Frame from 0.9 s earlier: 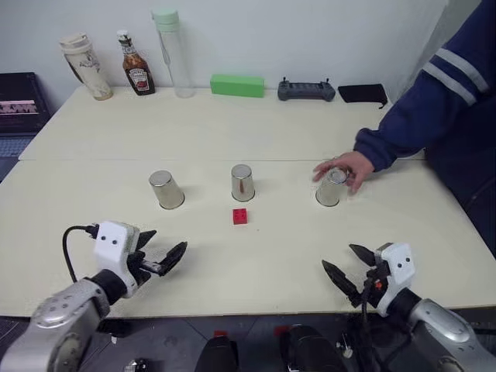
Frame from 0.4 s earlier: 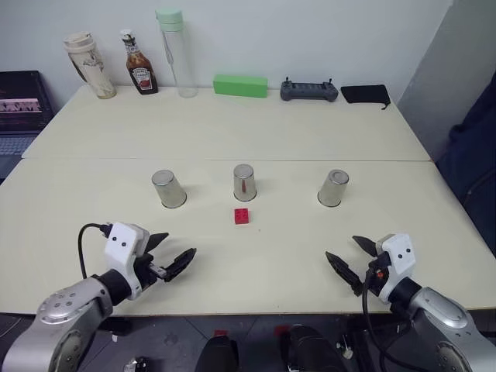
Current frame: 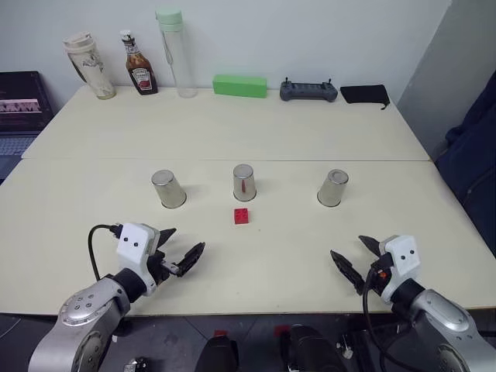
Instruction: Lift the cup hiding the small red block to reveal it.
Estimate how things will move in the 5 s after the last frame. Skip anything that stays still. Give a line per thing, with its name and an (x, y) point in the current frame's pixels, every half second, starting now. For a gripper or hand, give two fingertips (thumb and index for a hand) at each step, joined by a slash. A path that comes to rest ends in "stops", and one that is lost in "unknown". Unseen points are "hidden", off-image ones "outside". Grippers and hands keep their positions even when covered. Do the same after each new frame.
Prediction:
steel cup: (244, 183) (244, 183) (239, 194) (240, 197) (246, 191) (268, 183) (303, 187) (338, 191) stops
steel cup: (332, 188) (332, 188) (332, 188) (332, 188) (328, 191) (305, 202) (275, 197) (246, 191) stops
left gripper: (177, 229)/(205, 243) (177, 225)/(206, 240) (178, 225)/(207, 240) (181, 226)/(209, 241) (181, 227)/(209, 243) (182, 228)/(209, 243) (183, 227)/(209, 243) (183, 227)/(209, 243) (235, 213)/(250, 245) (241, 208)/(254, 242) (240, 210)/(253, 243)
right gripper: (330, 250)/(358, 236) (333, 250)/(362, 238) (334, 250)/(363, 238) (334, 250)/(363, 238) (334, 249)/(363, 238) (334, 249)/(364, 237) (335, 250)/(365, 238) (336, 251)/(366, 239) (334, 219)/(361, 210) (326, 197)/(353, 188) (325, 189)/(351, 181)
hand on the left: outside (442, 139)/(436, 144) (303, 184)/(284, 189) (250, 203)/(227, 206) (256, 199)/(235, 202) (281, 186)/(262, 188) (331, 164)/(318, 164) (381, 141)/(375, 139) outside outside outside
hand on the right: outside outside outside outside (441, 206)/(438, 213) (320, 183)/(315, 186) (401, 126)/(401, 141) (482, 68)/(487, 96) outside outside outside

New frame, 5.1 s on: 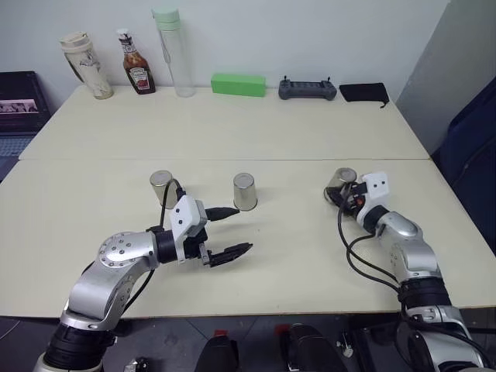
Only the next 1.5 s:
steel cup: (340, 187) (361, 183) (377, 199) (379, 199)
right gripper: (325, 188)/(351, 181) (343, 186)/(370, 178) (359, 211)/(386, 205) (362, 228)/(392, 225)

